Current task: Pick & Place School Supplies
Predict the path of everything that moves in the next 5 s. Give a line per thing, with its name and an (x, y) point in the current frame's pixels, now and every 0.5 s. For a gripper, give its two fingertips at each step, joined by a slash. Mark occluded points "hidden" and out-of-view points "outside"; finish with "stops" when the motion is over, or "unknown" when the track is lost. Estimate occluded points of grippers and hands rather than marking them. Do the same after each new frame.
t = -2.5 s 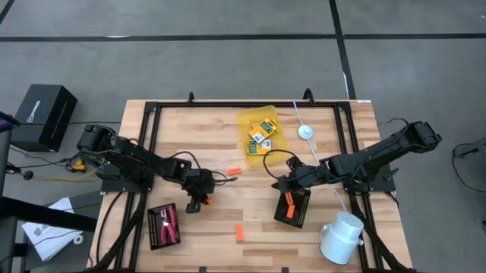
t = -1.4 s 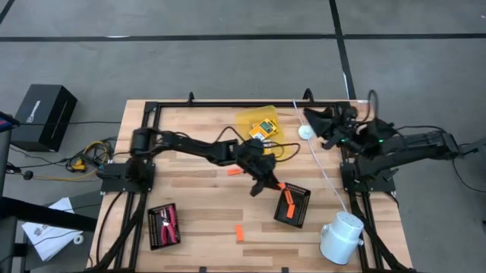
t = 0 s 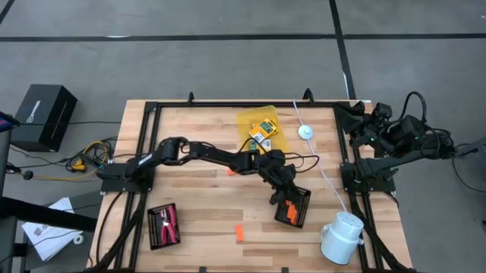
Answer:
robot's left gripper: (300, 195)/(298, 202) (271, 162)/(271, 165) (231, 167)/(231, 167) (234, 169)/(234, 169) (234, 171)/(234, 171) (233, 163)/(233, 163) (234, 170)/(234, 170) stops
robot's right gripper: (334, 108)/(334, 104) (333, 108)/(333, 104) (324, 113)/(324, 108) (320, 112)/(320, 108) stops

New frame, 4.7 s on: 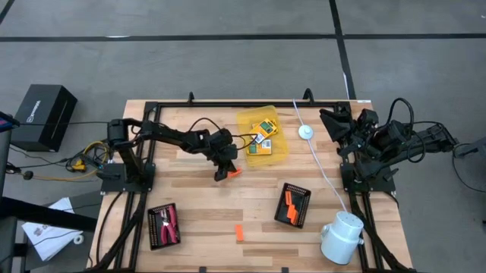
robot's left gripper: (236, 171)/(236, 171) (235, 172)/(235, 172) (233, 167)/(233, 167) (229, 163)/(229, 163) (232, 171)/(232, 171) (232, 171)/(232, 171) (228, 165)/(228, 165) (233, 164)/(233, 164) (234, 169)/(234, 169) stops

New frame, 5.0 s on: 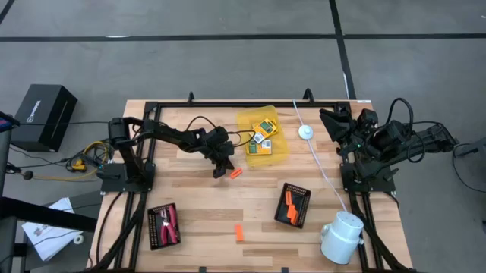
robot's left gripper: (234, 169)/(234, 169) (235, 172)/(235, 172) (234, 172)/(234, 172) (234, 173)/(234, 173) (232, 169)/(232, 169) (233, 165)/(233, 165) (230, 163)/(230, 163) (223, 168)/(223, 168) (219, 167)/(219, 167) stops
robot's right gripper: (321, 114)/(321, 110) (321, 115)/(320, 110) (321, 115)/(321, 110) (321, 115)/(321, 110) (321, 115)/(321, 110) (321, 114)/(321, 110) (274, 158)/(275, 155) (247, 180)/(249, 179) (244, 177)/(244, 177) (236, 177)/(236, 177) (237, 162)/(237, 162)

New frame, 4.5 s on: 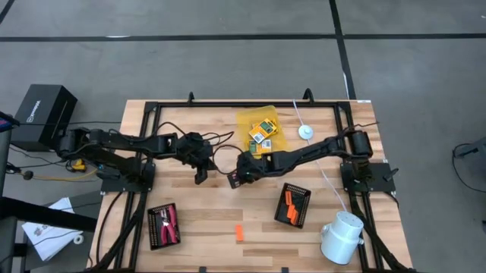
small yellow box: (259, 147) hidden hidden (268, 143) stops
robot's left gripper: (218, 169)/(218, 169) (218, 168)/(218, 168) (218, 169)/(218, 169) (218, 170)/(218, 170) (217, 164)/(217, 164) (207, 144)/(207, 144) (205, 140)/(205, 140) (204, 141)/(204, 141) (204, 142)/(204, 142) (203, 142)/(203, 142) (201, 148)/(201, 148)
robot's right gripper: (236, 177)/(236, 177) (237, 162)/(237, 162) (252, 162)/(252, 162) (243, 160)/(243, 160) (239, 175)/(239, 175) (238, 176)/(238, 176) (237, 175)/(237, 175) (236, 176)/(236, 176) (237, 179)/(237, 179) (239, 181)/(239, 181) (240, 183)/(240, 183)

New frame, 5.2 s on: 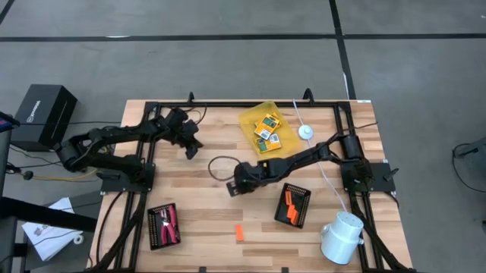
robot's left gripper: (203, 146)/(203, 146) (208, 141)/(208, 141) (214, 132)/(214, 132) stops
robot's right gripper: (237, 190)/(237, 190) (213, 202)/(213, 202) (230, 172)/(231, 168) (245, 166)/(245, 159) (245, 172)/(244, 164) (241, 176)/(241, 168) (240, 179)/(240, 172) stops

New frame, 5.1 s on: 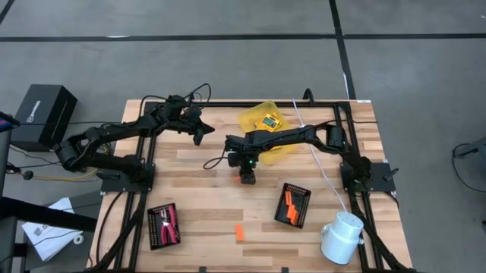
orange plastic piece: (294, 217) (294, 217) (294, 217) (294, 217) (305, 210) (320, 196) (322, 191) stops
orange plastic piece: (241, 177) (241, 176) (245, 176) (250, 178) hidden hidden hidden hidden hidden (304, 194) (304, 194)
orange plastic piece: (289, 198) (289, 198) (289, 198) (289, 198) (289, 198) (310, 193) hidden hidden (310, 193) stops
orange plastic piece: (291, 212) (291, 212) (291, 212) (291, 212) (300, 207) (315, 198) (319, 196) stops
black mesh basket: (292, 206) (292, 206) (292, 206) (292, 206) (299, 204) (310, 197) (314, 193) stops
robot's left gripper: (215, 130)/(215, 130) (215, 130)/(215, 130) (215, 130)/(215, 130) (215, 130)/(215, 130) (215, 130)/(215, 130) (215, 131)/(215, 131) (215, 131)/(215, 131) (215, 131)/(215, 131) (215, 131)/(215, 131) (220, 136)/(220, 136) (229, 177)/(229, 177)
robot's right gripper: (242, 181)/(242, 174) (240, 177)/(240, 173) (240, 175)/(240, 174) (249, 178)/(249, 177) (275, 213)/(275, 212) (283, 225)/(283, 225) (300, 192)/(301, 192) (309, 195)/(310, 195) (301, 196)/(310, 190) (274, 169)/(280, 166) (257, 164)/(257, 163)

